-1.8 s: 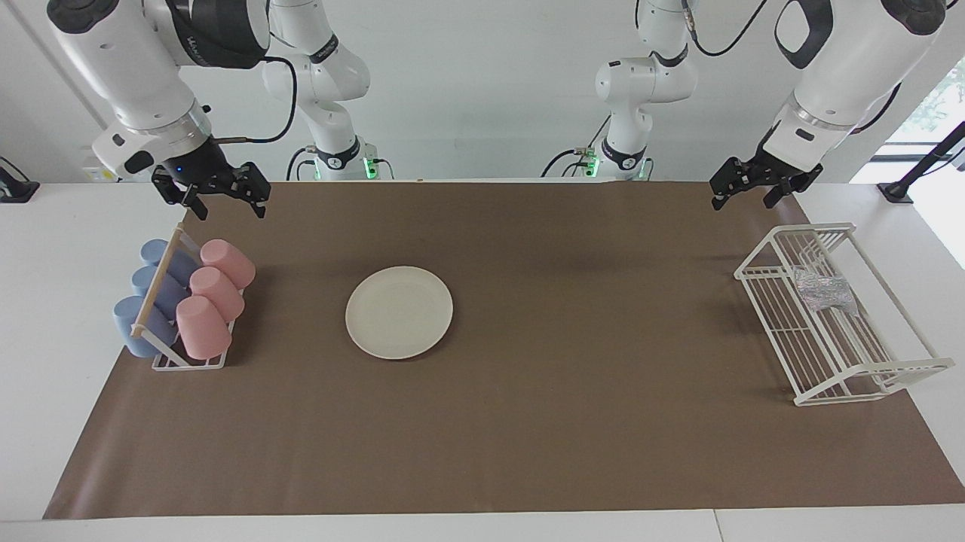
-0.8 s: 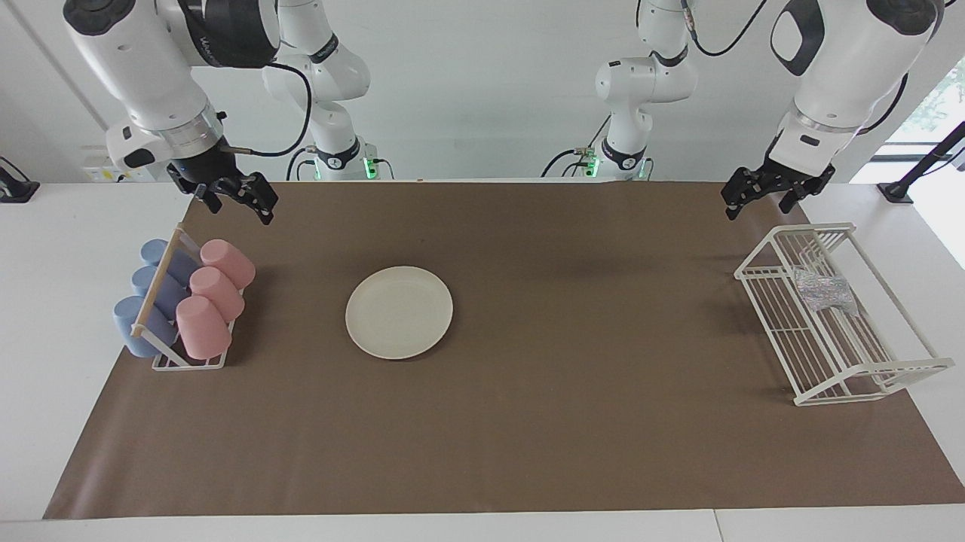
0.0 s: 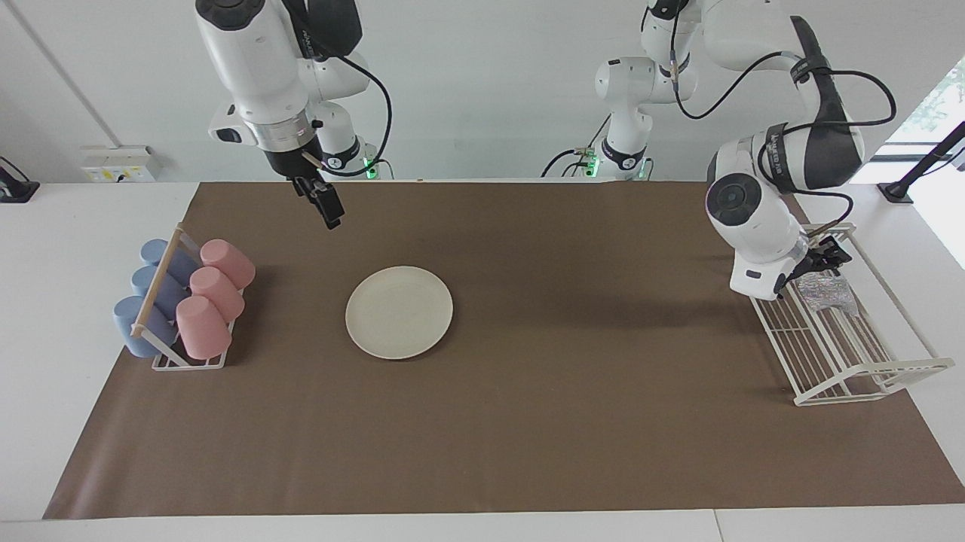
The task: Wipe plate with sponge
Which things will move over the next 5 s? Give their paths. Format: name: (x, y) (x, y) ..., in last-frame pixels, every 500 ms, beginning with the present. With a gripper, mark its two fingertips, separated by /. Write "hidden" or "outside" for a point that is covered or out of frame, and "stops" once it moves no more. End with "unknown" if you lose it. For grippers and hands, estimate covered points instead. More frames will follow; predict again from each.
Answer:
silvery grey sponge: (825, 292) (825, 292) (825, 292) (828, 292) (828, 293) (772, 278) (673, 242) (601, 220) (560, 211) (538, 208) (537, 208)
robot's left gripper: (782, 293)/(834, 271) (788, 301)/(836, 277) (787, 300)/(827, 278) (803, 294)/(815, 287) (811, 289)/(812, 288) (739, 256)/(741, 256) (674, 228)/(675, 228) (604, 205)/(604, 206) (557, 201)/(557, 201) stops
robot's right gripper: (302, 196)/(331, 226) (366, 181)/(384, 215) (439, 173)/(449, 210) (470, 174)/(481, 211) (475, 170)/(487, 207) (482, 160)/(496, 195) (487, 158)/(501, 192) (509, 175)/(524, 205) (511, 180)/(527, 210) (519, 192)/(532, 221) (520, 195)/(533, 224)

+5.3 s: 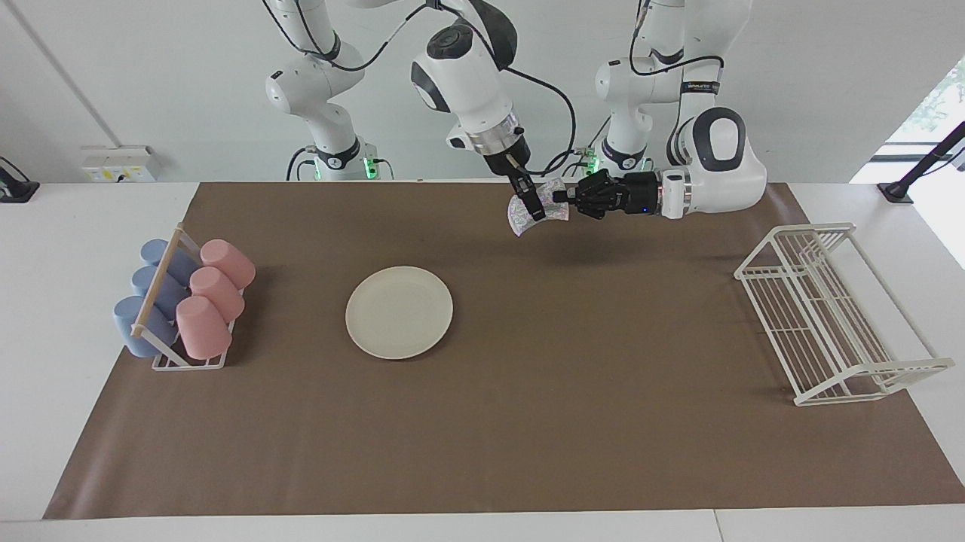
silvery grey sponge: (538, 208) (537, 209) (528, 215) (487, 241) (424, 286) (405, 299) (386, 307) (393, 306) (396, 305) (398, 305) (432, 292)
robot's left gripper: (556, 198)/(556, 199) (555, 197)/(555, 198) (556, 190)/(556, 204) (564, 188)/(564, 214) (587, 214)/(599, 235) (621, 223)/(640, 241) (627, 224)/(648, 241) (630, 230)/(652, 246) (618, 233)/(641, 247) stops
robot's right gripper: (531, 200)/(541, 219) (537, 211)/(539, 214) (522, 221)/(524, 224) (444, 272)/(446, 275) (422, 288)/(424, 290) (403, 301)/(405, 303) (380, 311)/(383, 313) (418, 298)/(421, 300) (380, 313)/(383, 315) (392, 310)/(395, 312) (423, 298)/(426, 301)

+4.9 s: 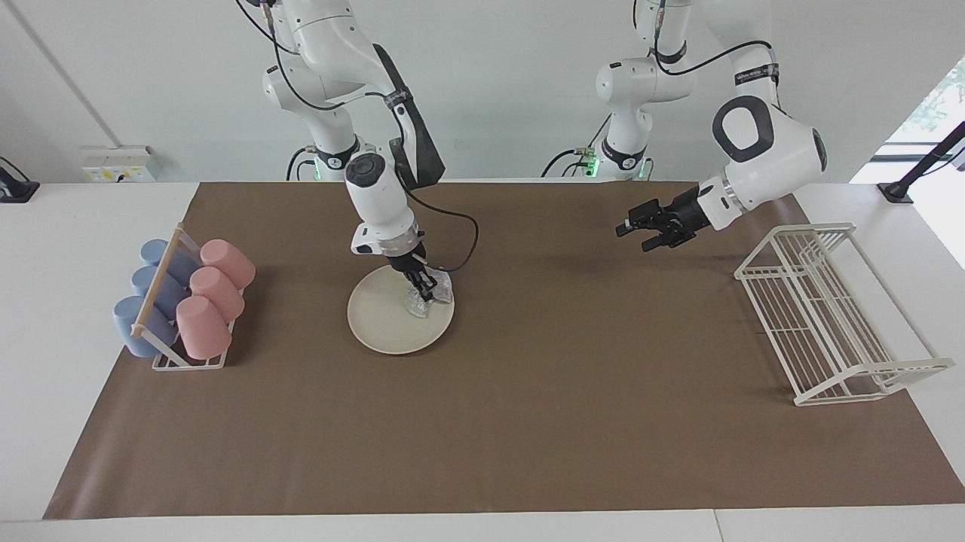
silvery grey sponge: (430, 294) (437, 289) (464, 256) (499, 203) (506, 186) (508, 185) (508, 185) (508, 185) (507, 185) (508, 185) (518, 201)
robot's left gripper: (619, 234)/(643, 248) (620, 235)/(643, 249) (609, 227)/(624, 244) (571, 199)/(577, 222) (554, 176)/(559, 201) (532, 164)/(541, 190) (521, 170)/(531, 193) (518, 174)/(520, 178) (519, 175)/(520, 176) (523, 177)/(523, 178) (541, 206)/(542, 207)
robot's right gripper: (426, 297)/(428, 299) (429, 296)/(431, 298) (464, 258)/(466, 261) (499, 199)/(502, 202) (505, 185)/(507, 189) (504, 187)/(506, 190) (504, 187)/(506, 190) (503, 187)/(506, 191) (497, 183)/(506, 196) (405, 202)/(444, 220) (286, 220)/(334, 222)

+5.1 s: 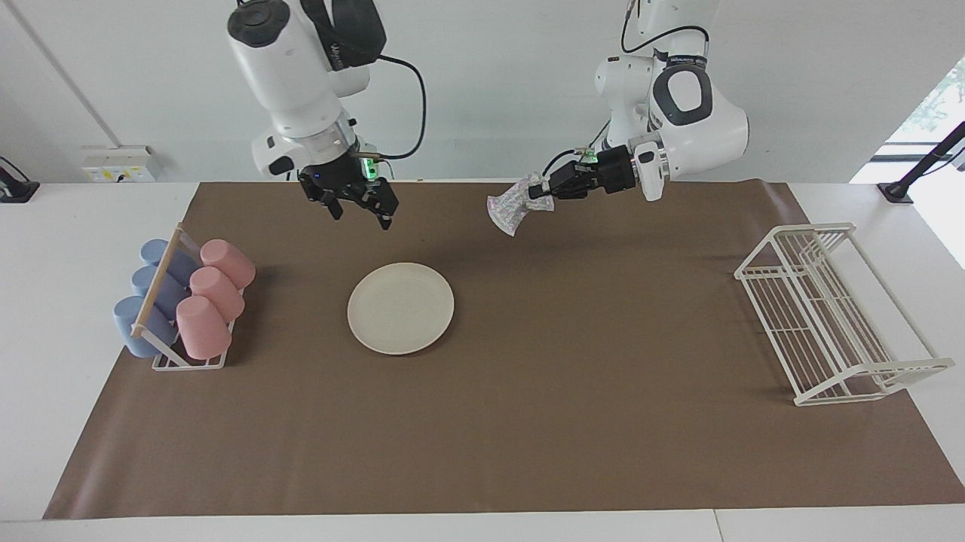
silvery grey sponge: (519, 203) (580, 246) (619, 257) (710, 249) (775, 235) (817, 255) (829, 285) (827, 293) stops
robot's left gripper: (545, 210)/(546, 210) (588, 244)/(589, 244) (647, 246)/(650, 245) (705, 234)/(708, 233) (762, 224)/(765, 222) (801, 255)/(803, 253) (815, 281)/(818, 279) (808, 288)/(810, 287) (805, 294)/(815, 287) (785, 303)/(827, 277) (773, 303)/(816, 276)
robot's right gripper: (275, 220)/(324, 221) (251, 220)/(302, 218) (235, 221)/(287, 218) (215, 220)/(267, 216) stops

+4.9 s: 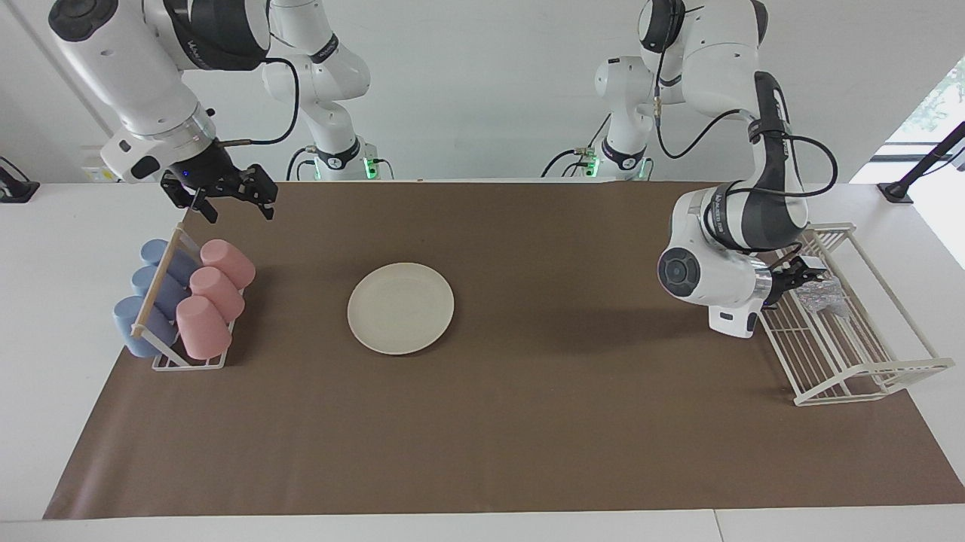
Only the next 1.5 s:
robot's left gripper: (776, 304)/(818, 277) (762, 270)/(810, 242) (751, 209)/(796, 194) (720, 222)/(763, 212)

